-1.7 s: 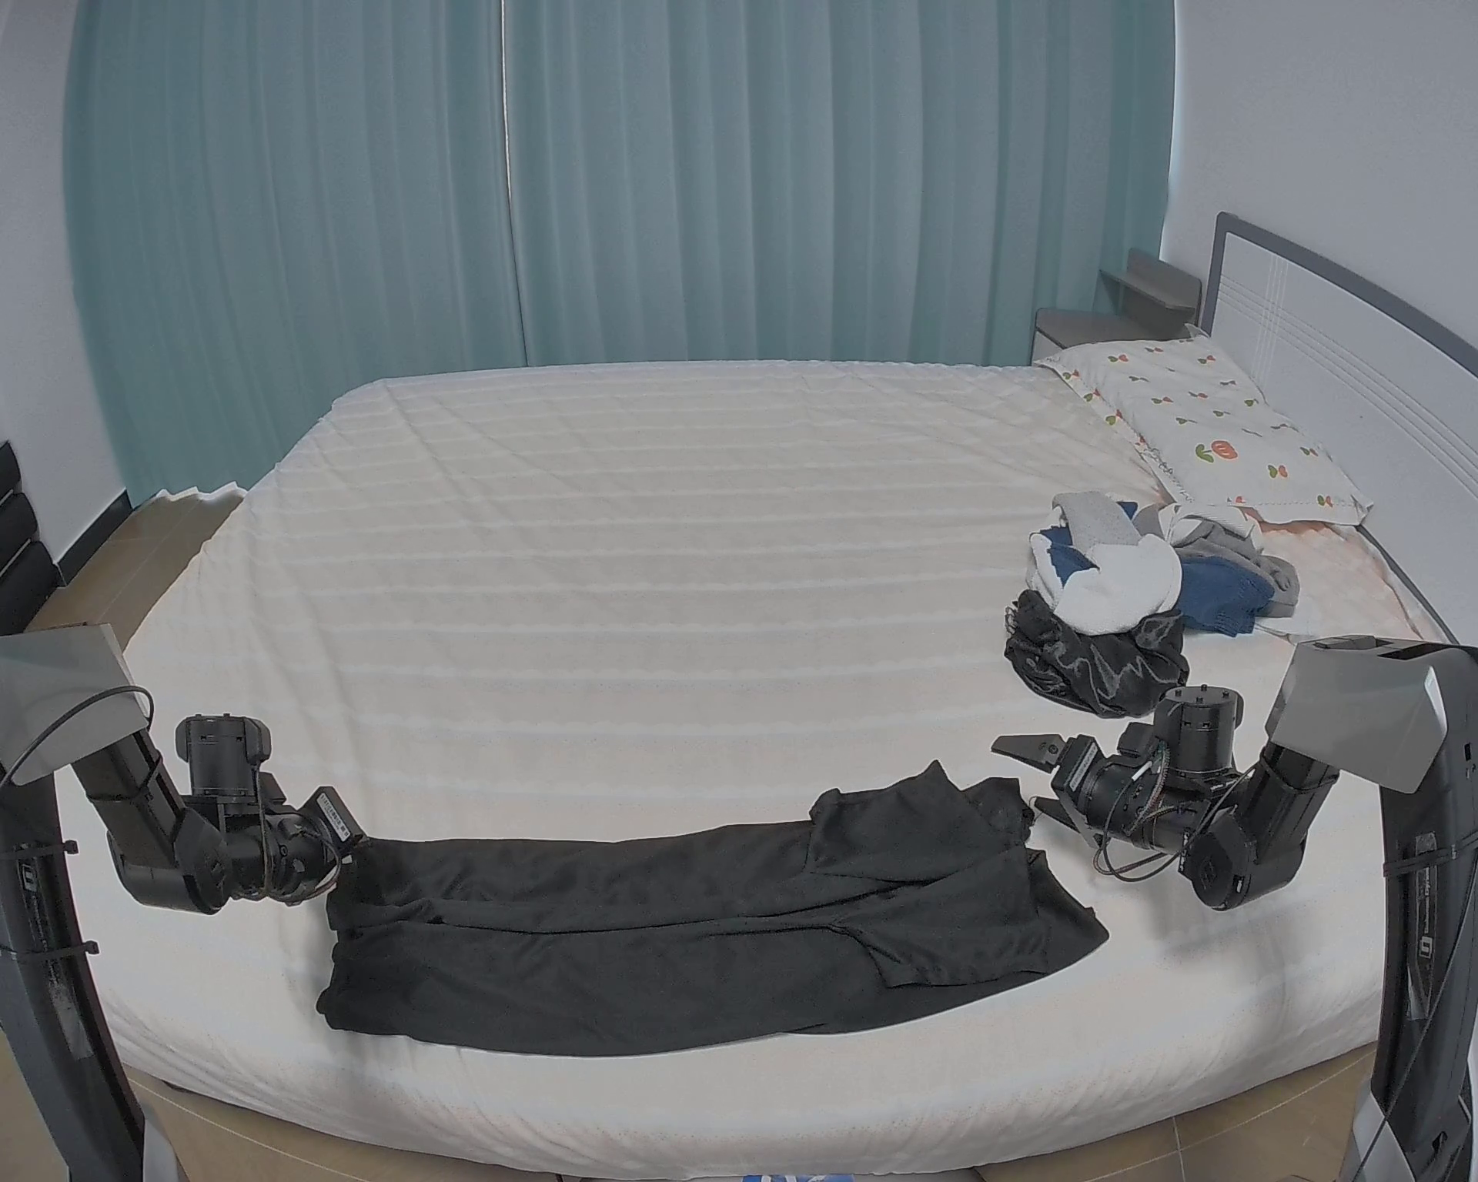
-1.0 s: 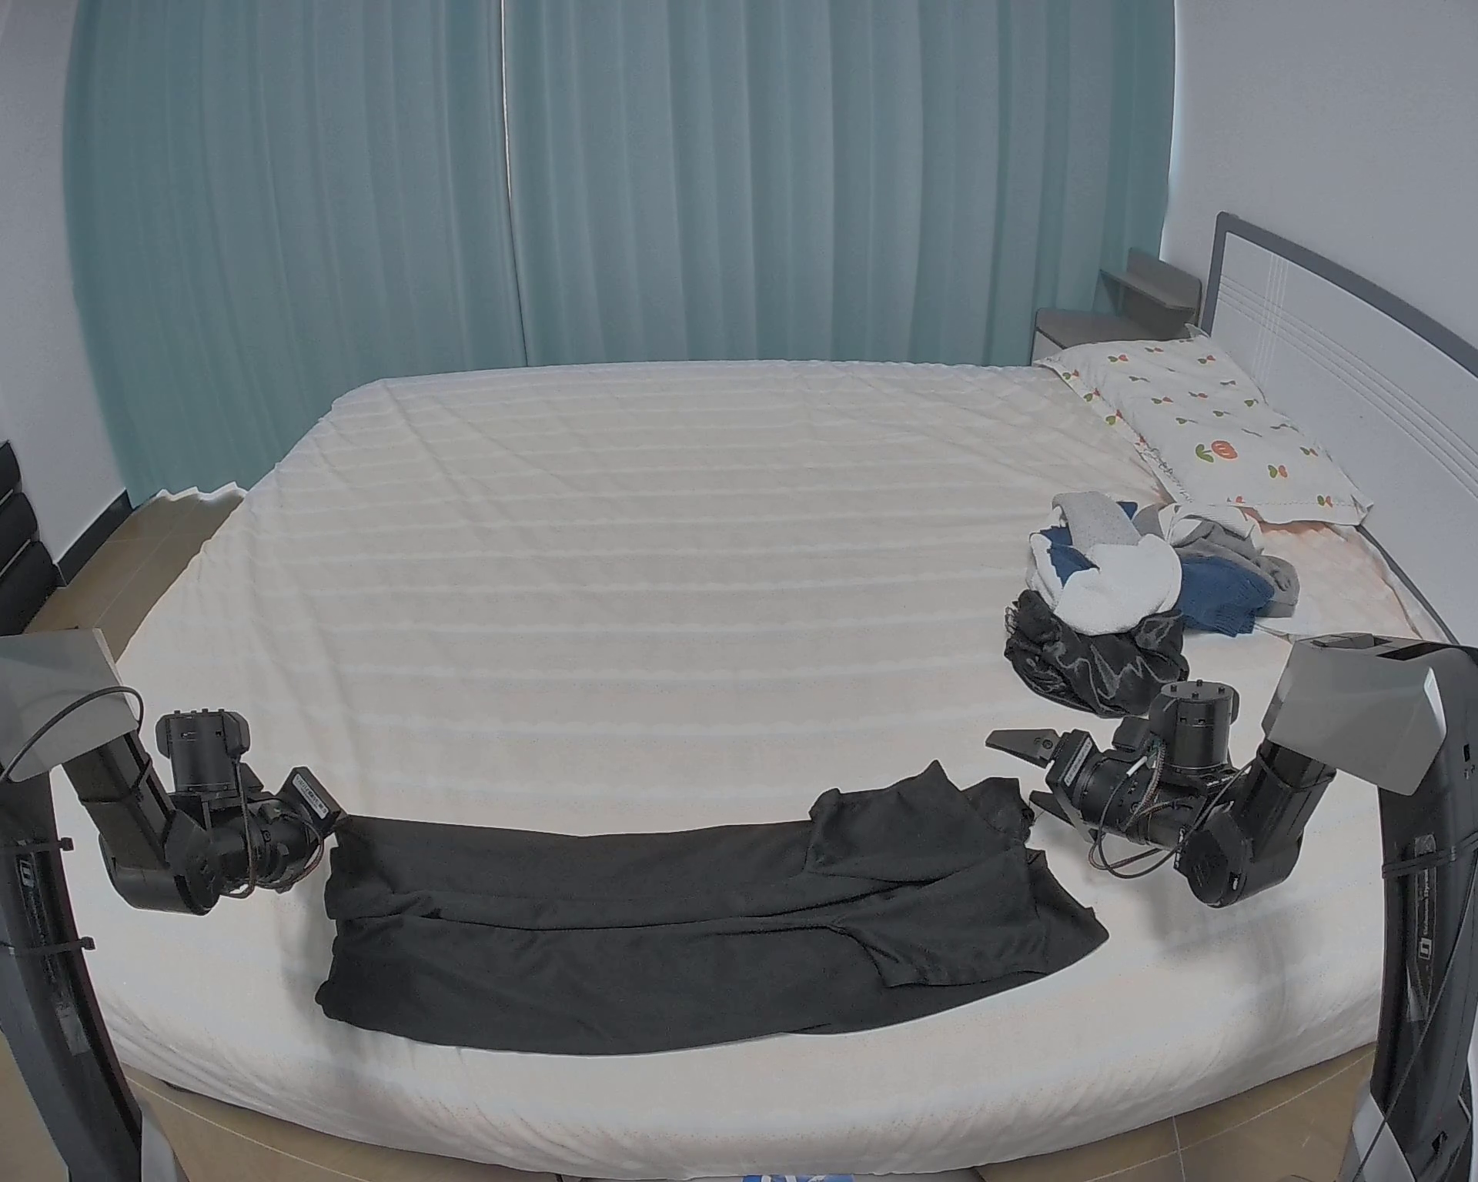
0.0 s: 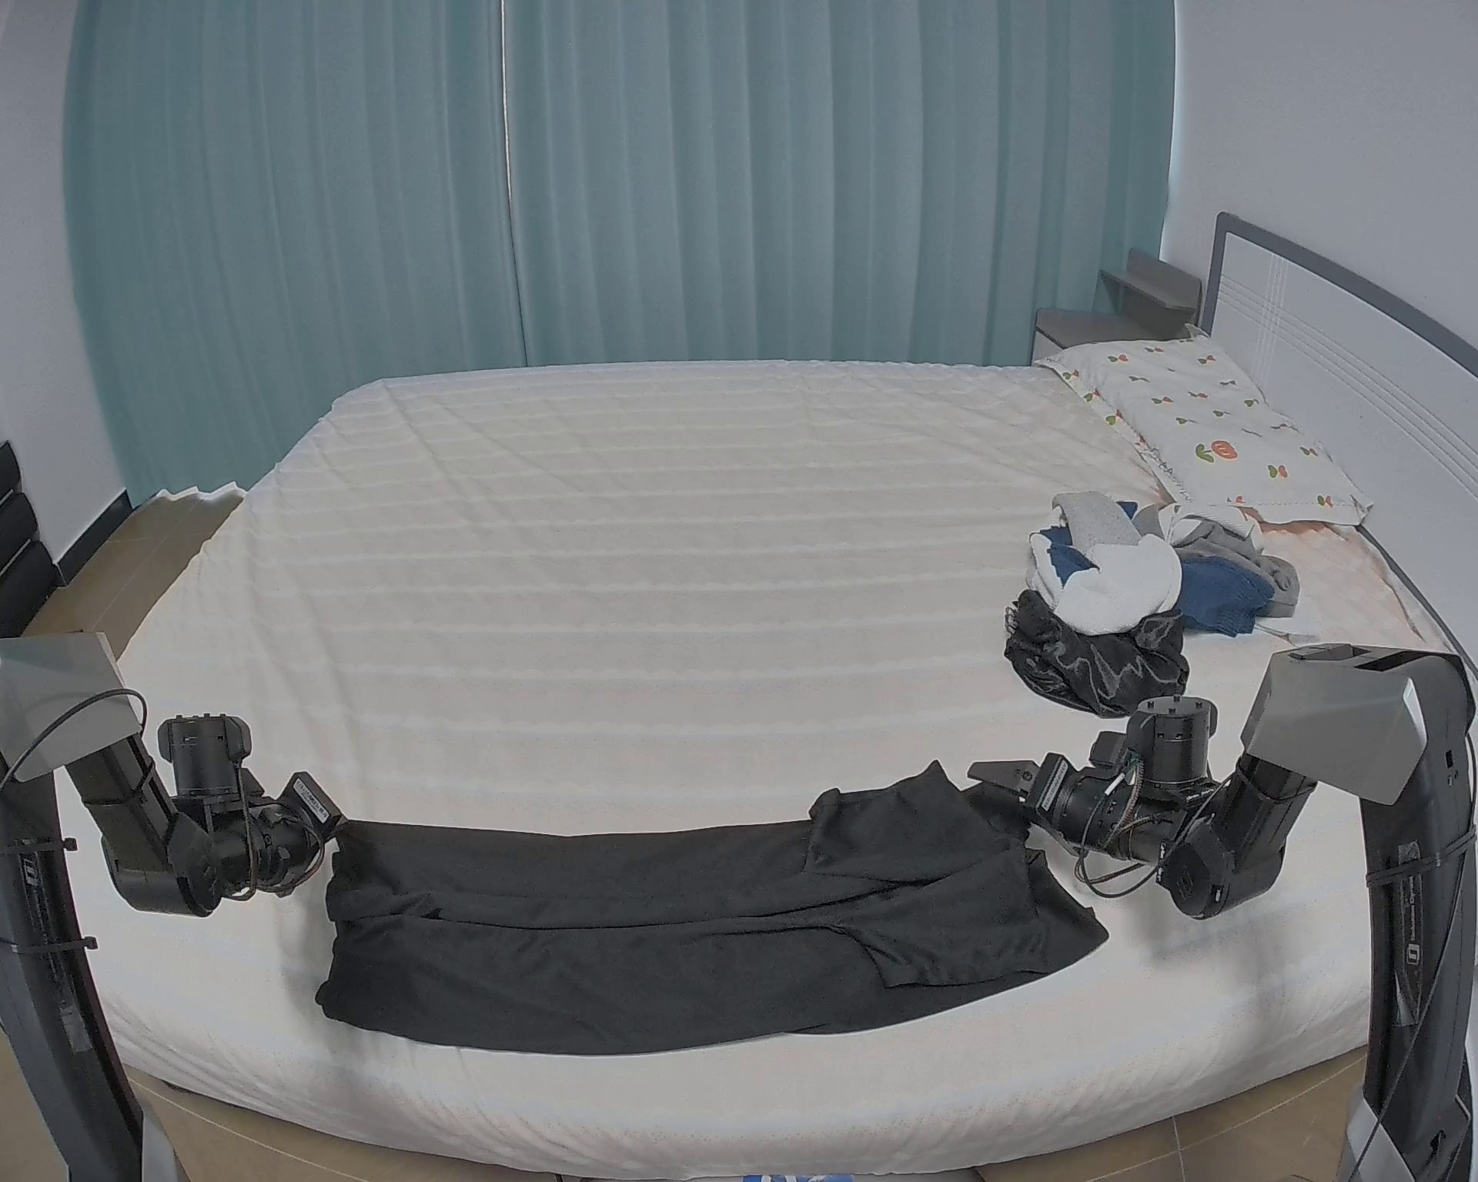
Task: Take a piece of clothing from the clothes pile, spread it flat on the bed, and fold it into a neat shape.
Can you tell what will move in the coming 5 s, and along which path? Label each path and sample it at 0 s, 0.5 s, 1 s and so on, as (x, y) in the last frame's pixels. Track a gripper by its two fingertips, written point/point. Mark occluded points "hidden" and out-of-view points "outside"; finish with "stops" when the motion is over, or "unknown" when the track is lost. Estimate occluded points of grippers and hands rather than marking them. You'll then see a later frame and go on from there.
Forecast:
black garment: (709, 921) (707, 911) (706, 900) (704, 897) (704, 895) (704, 890) (704, 884) (706, 867) (707, 850) stops
robot's left gripper: (343, 823)/(345, 819) (337, 807)/(339, 803) (334, 793)/(337, 789) (337, 785)/(339, 780) (322, 820)/(362, 749) (324, 838)/(381, 782) (338, 870)/(401, 816) (339, 907)/(408, 855) (345, 927)/(412, 866) (350, 955)/(413, 889) (373, 919)/(383, 909)
robot's right gripper: (975, 761)/(1015, 798) (1015, 760)/(1018, 762) (1024, 736)/(1026, 738) (1020, 744)/(1023, 747) (1003, 724)/(1046, 773) (1010, 730)/(1055, 779) (996, 745)/(1044, 793) (992, 744)/(1042, 793) (963, 759)/(1022, 808) (973, 785)/(1026, 850) (964, 835)/(1022, 897)

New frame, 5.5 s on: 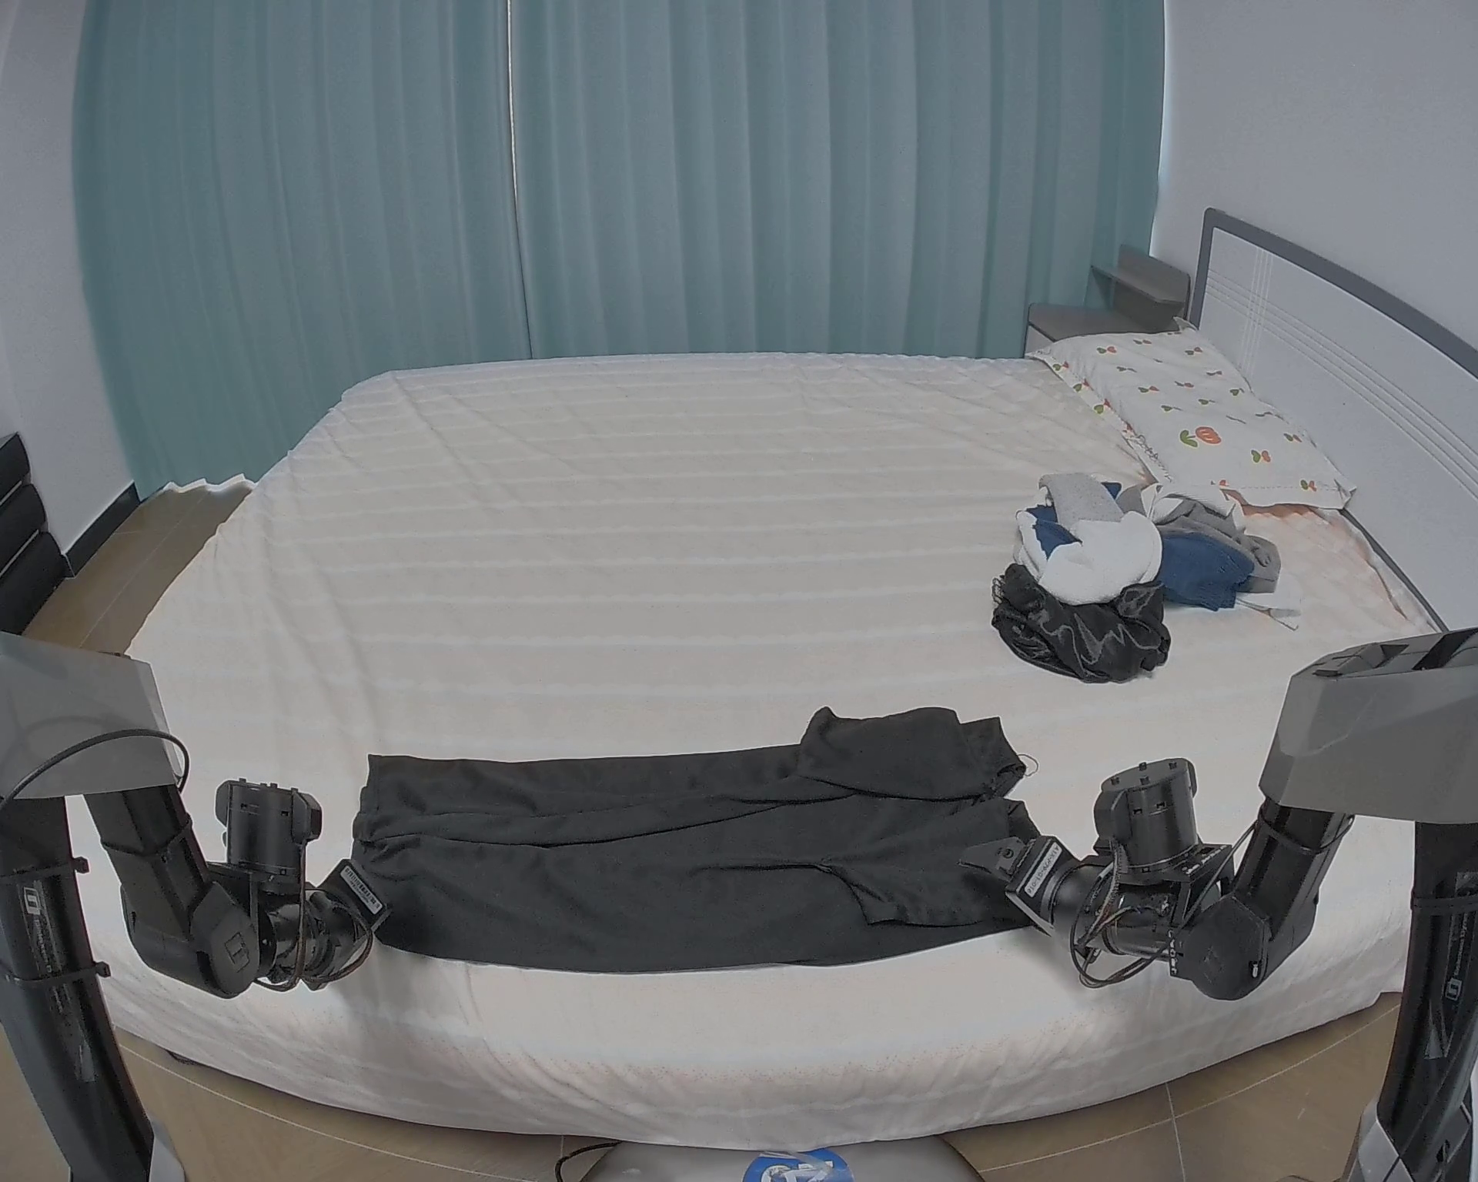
robot's left gripper: (376, 920)/(379, 916) (376, 920)/(379, 917) (375, 920)/(379, 916) (359, 914)/(362, 910) (334, 934)/(338, 931) (312, 930)/(316, 927) (284, 962)/(352, 921) (270, 910)/(339, 852) (305, 880)/(366, 812) (325, 886)/(386, 821) (330, 893)/(391, 828)
robot's right gripper: (970, 848)/(1034, 910) (949, 876)/(1020, 933) (987, 871)/(996, 878) (997, 891)/(1002, 894) (1002, 908)/(1008, 911) (998, 934)/(1004, 937) (963, 935)/(1046, 958) (994, 855)/(1080, 886) (958, 833)/(1036, 840) (965, 828)/(1029, 835) (954, 850)/(1015, 853)

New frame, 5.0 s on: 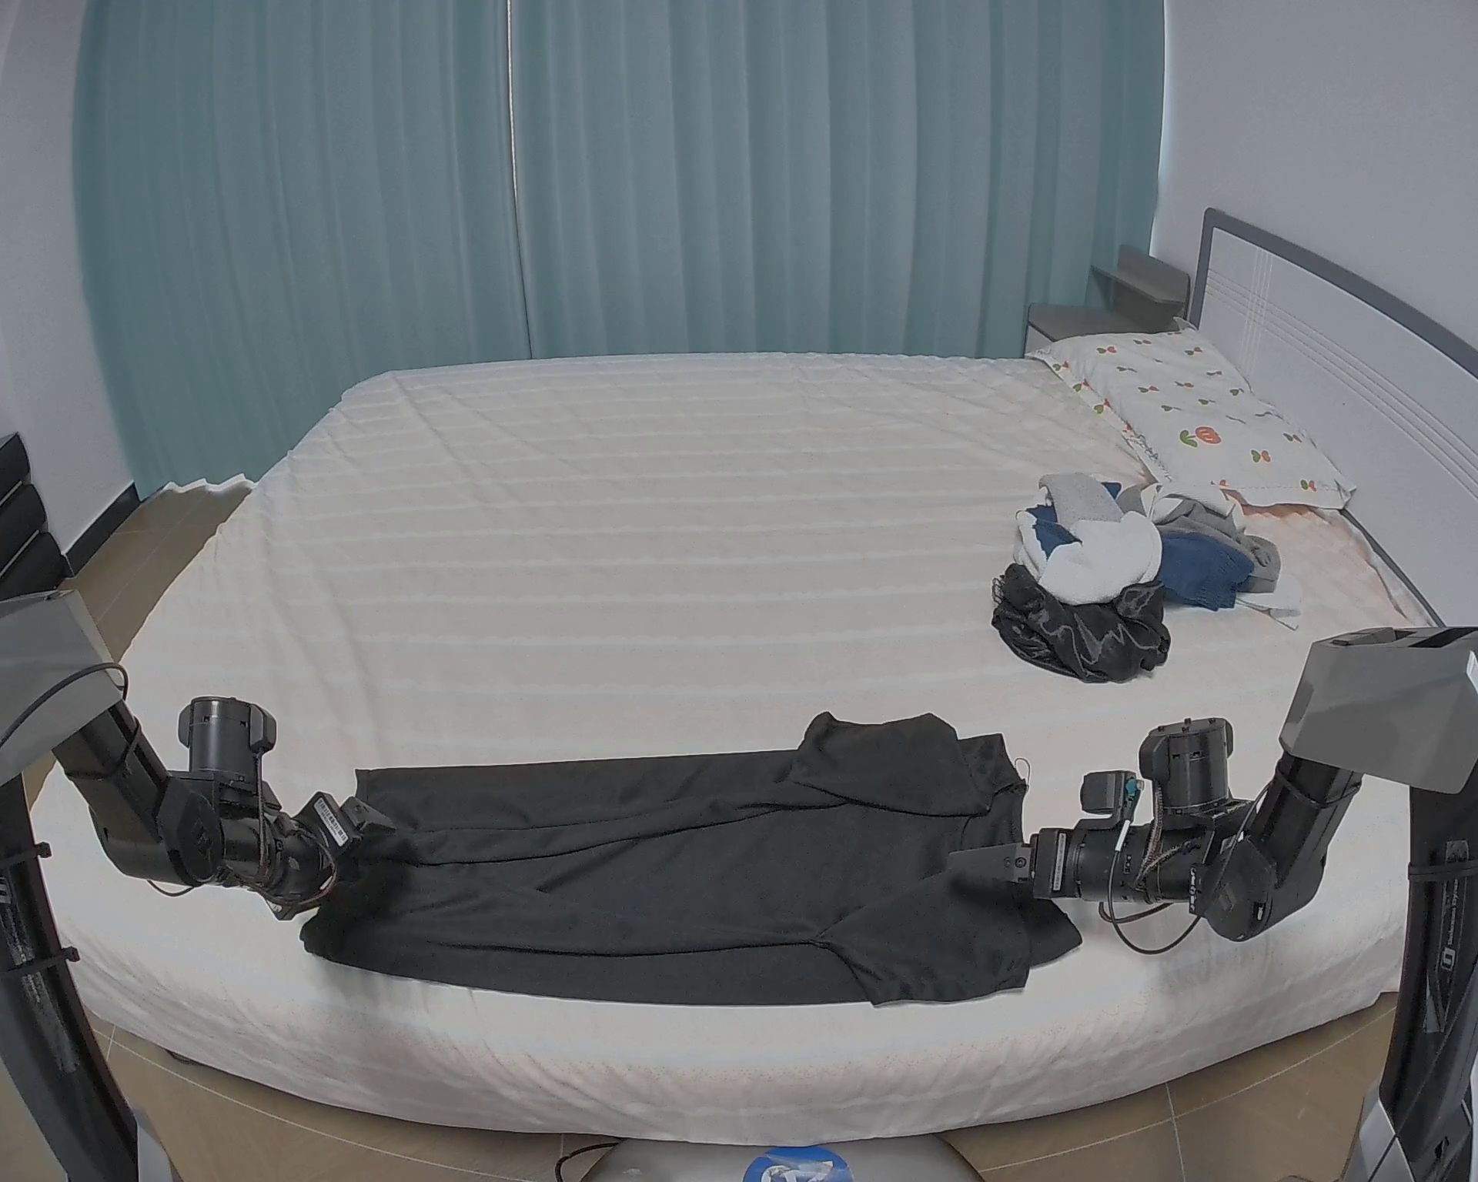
robot's left gripper: (330, 893)/(391, 828) (329, 897)/(390, 832) (330, 884)/(387, 816) (327, 875)/(384, 808) (361, 855)/(370, 846) (336, 858)/(340, 855) (334, 847)/(337, 843) (335, 842)/(338, 838) (334, 805)/(337, 801) (333, 790)/(336, 786) (335, 803)/(338, 798)
robot's right gripper: (954, 850)/(1015, 853) (993, 854)/(997, 854) (1022, 820)/(1025, 820) (1030, 826)/(1033, 827) (1025, 840)/(1028, 841) (1028, 835)/(1031, 836) (1022, 839)/(1032, 842) (998, 740)/(1052, 781) (870, 750)/(932, 813) (860, 759)/(924, 819) (903, 773)/(907, 776)

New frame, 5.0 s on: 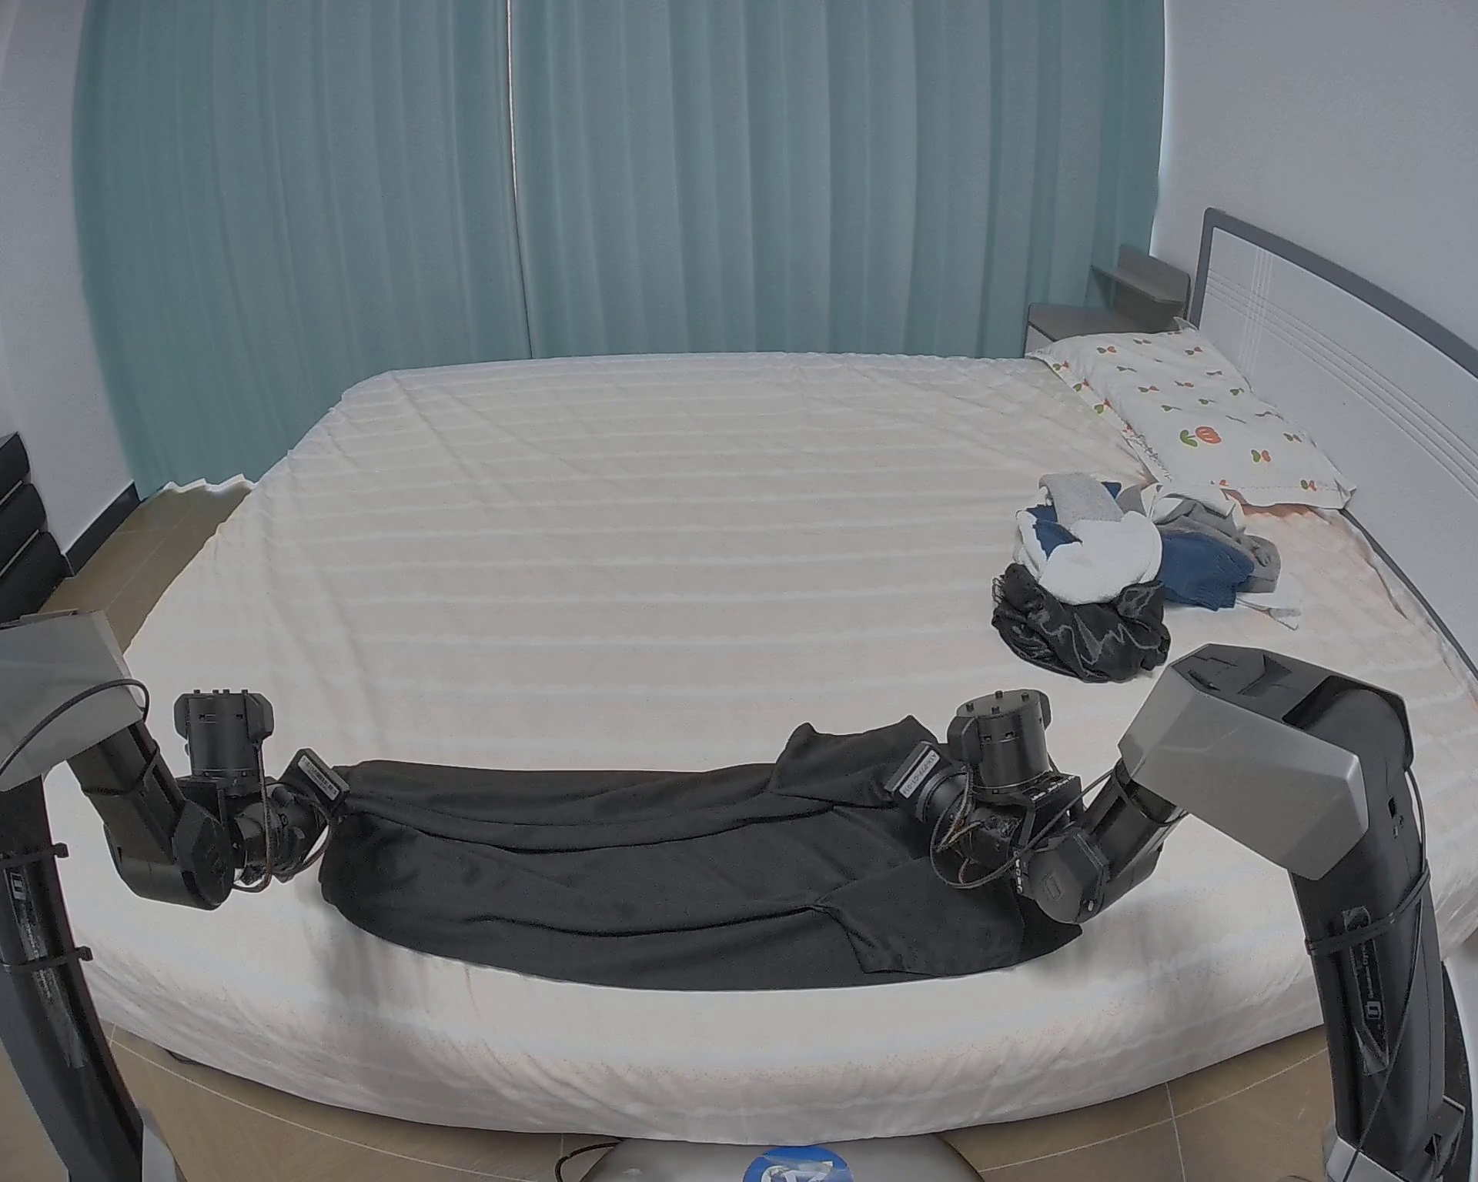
robot's left gripper: (335, 803)/(338, 798) (325, 805)/(328, 801) (301, 847)/(355, 778) (331, 796)/(339, 787) (332, 796)/(335, 793) (339, 748)/(342, 743) (394, 794)/(398, 789) (388, 793)/(391, 789) (376, 758)/(379, 754) (374, 755)/(377, 752) (350, 784)/(407, 725)
robot's right gripper: (903, 773)/(907, 776) (933, 751)/(936, 755) (936, 763)/(939, 767) (934, 764)/(937, 768) (934, 763)/(937, 766) (937, 755)/(940, 759) (952, 797)/(956, 800) (950, 835)/(965, 842) (966, 757)/(1043, 805) (991, 737)/(1058, 790) (997, 737)/(1061, 792)

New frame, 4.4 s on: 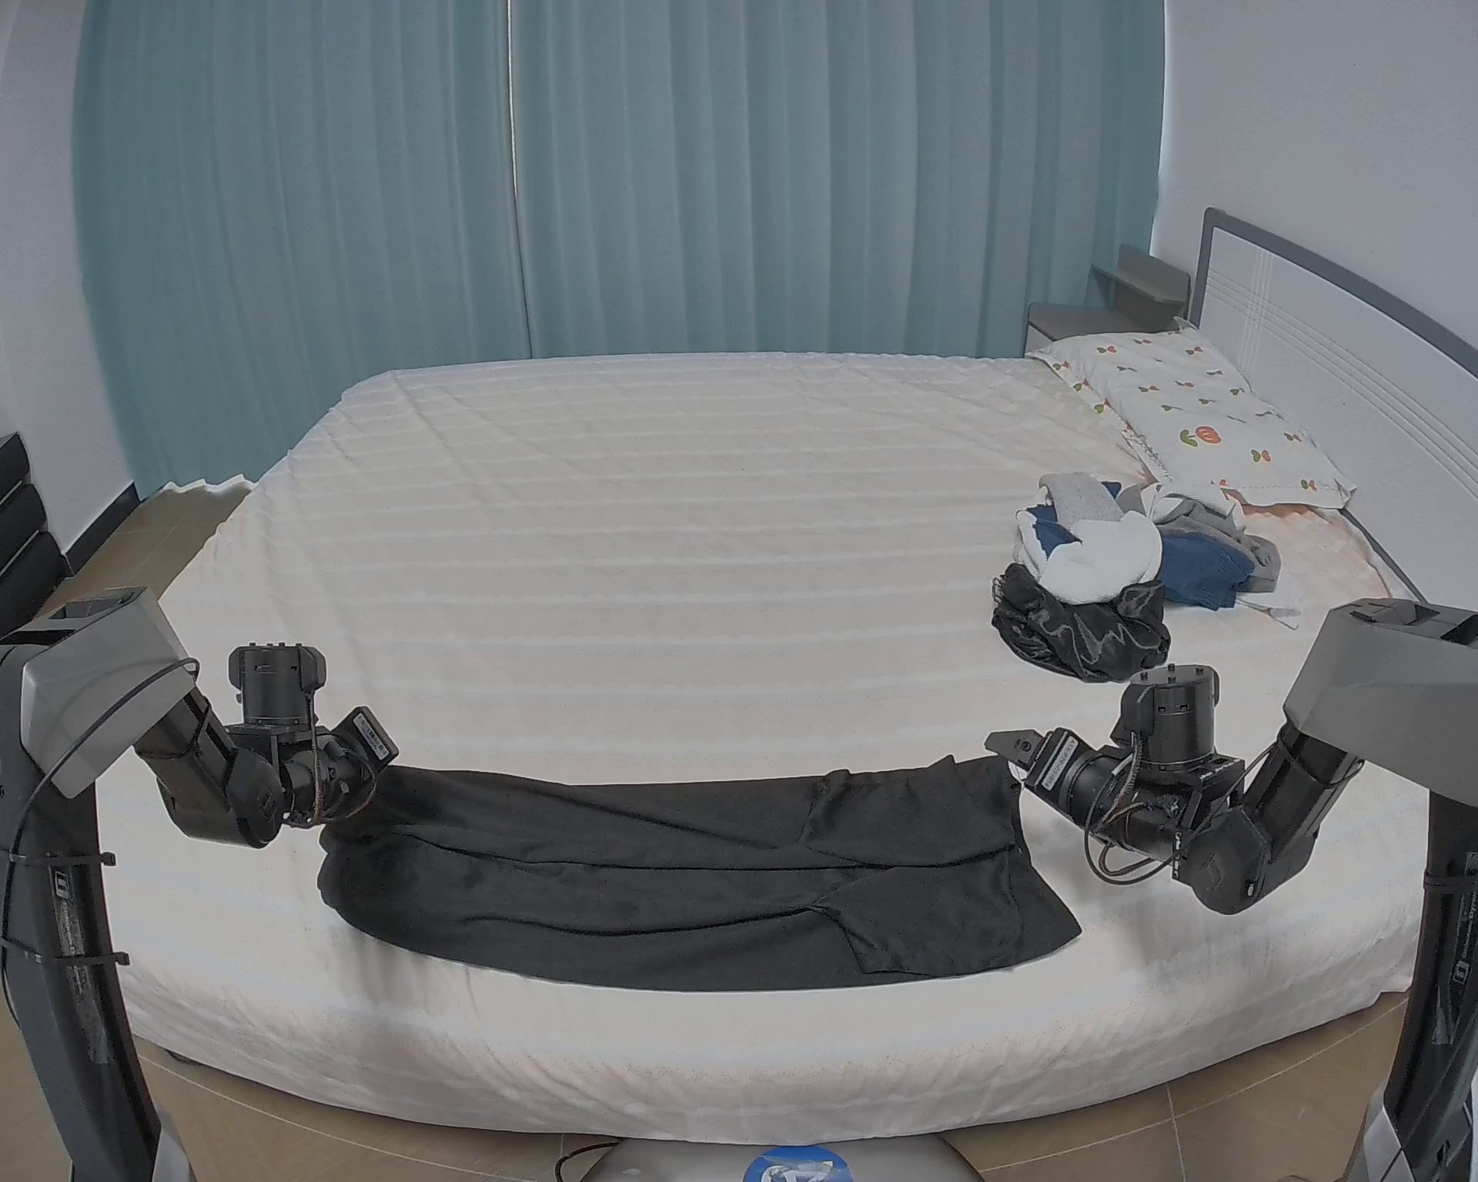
robot's left gripper: (380, 756)/(384, 753) (350, 781)/(407, 722) (358, 792)/(407, 742) (348, 781)/(351, 777) (340, 780)/(343, 776) (341, 783)/(344, 780) (341, 783)/(344, 780) (342, 783)/(344, 780) (316, 807)/(364, 739) (317, 835)/(375, 792) (327, 875)/(381, 857)
robot's right gripper: (995, 732)/(1062, 786) (994, 740)/(1058, 793) (1008, 724)/(1068, 781) (970, 718)/(1027, 772) (959, 731)/(1016, 783) (964, 729)/(1020, 781) (1003, 742)/(1006, 745) (1024, 723)/(1026, 726) (1006, 699)/(1050, 755) (1020, 705)/(1064, 766) (1013, 715)/(1058, 776)

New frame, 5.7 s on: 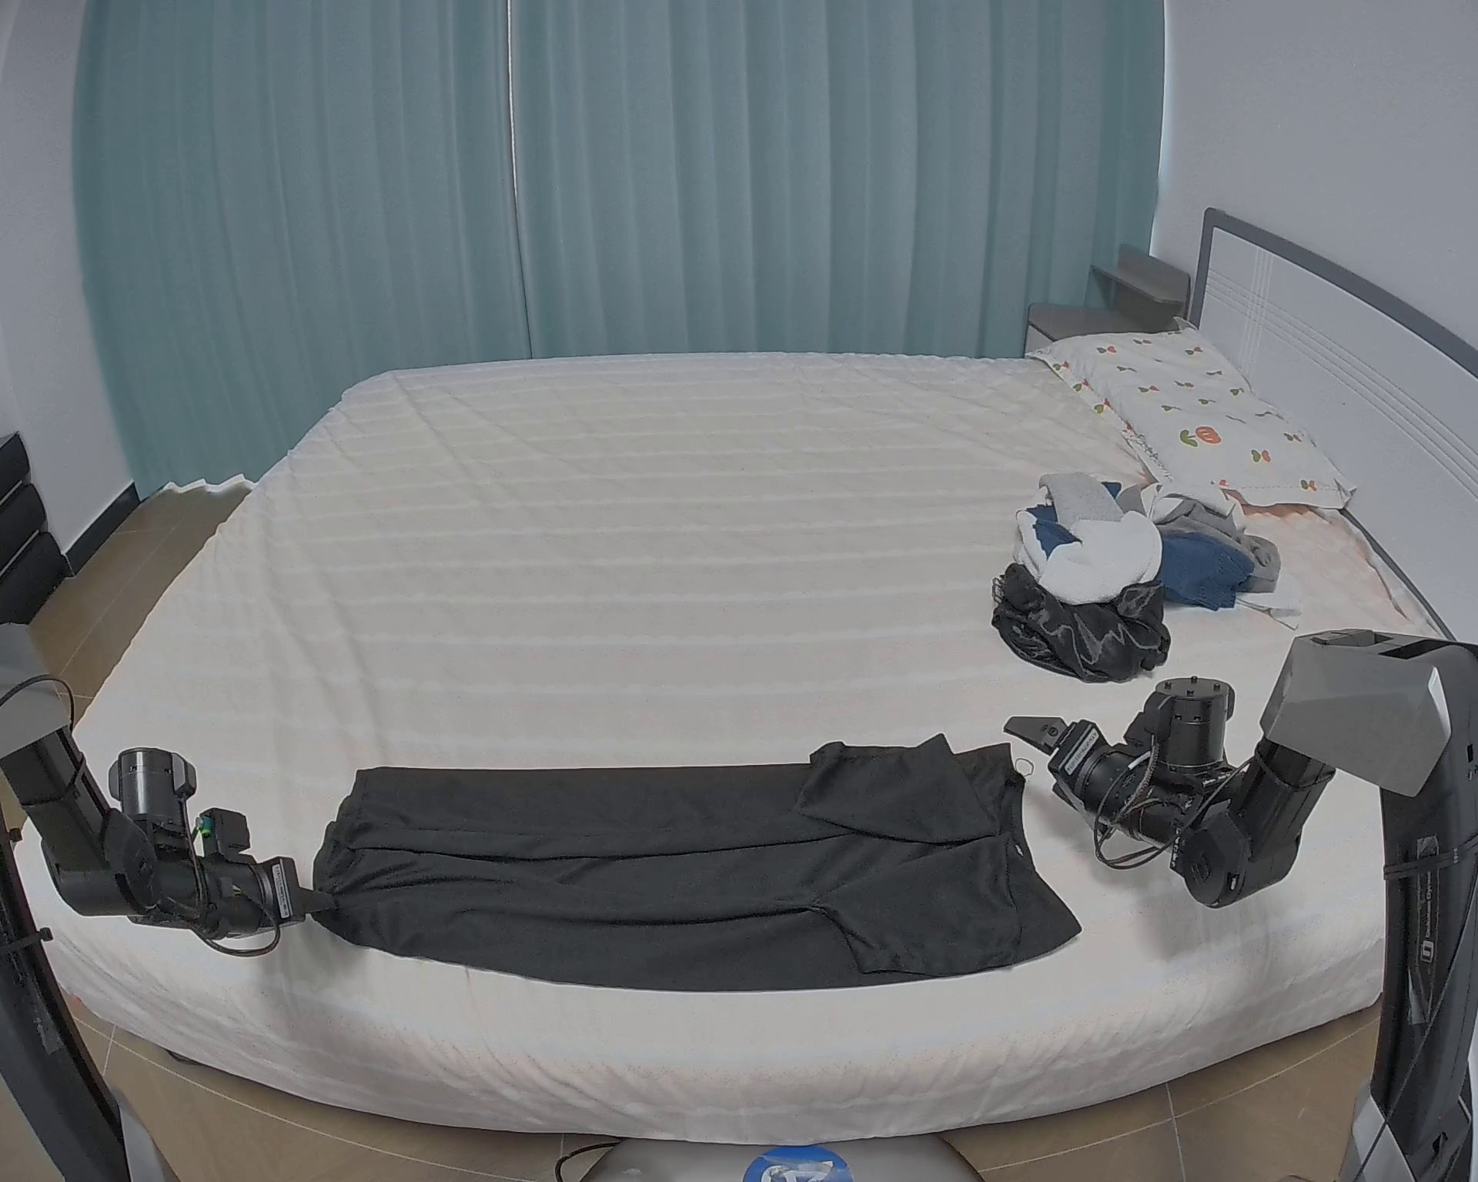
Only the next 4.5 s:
black garment: (695, 868) (695, 868) (695, 868) (695, 868) (695, 868) (696, 862) (701, 835) (693, 831) (656, 832) (607, 834)
robot's left gripper: (330, 902)/(334, 900) (293, 893)/(356, 871) (307, 836)/(367, 801) (347, 856)/(411, 829) (374, 853)/(379, 851) (364, 833)/(370, 829) (368, 799)/(373, 794) (396, 766)/(402, 762) (475, 754)/(483, 750) (593, 744)/(602, 741)

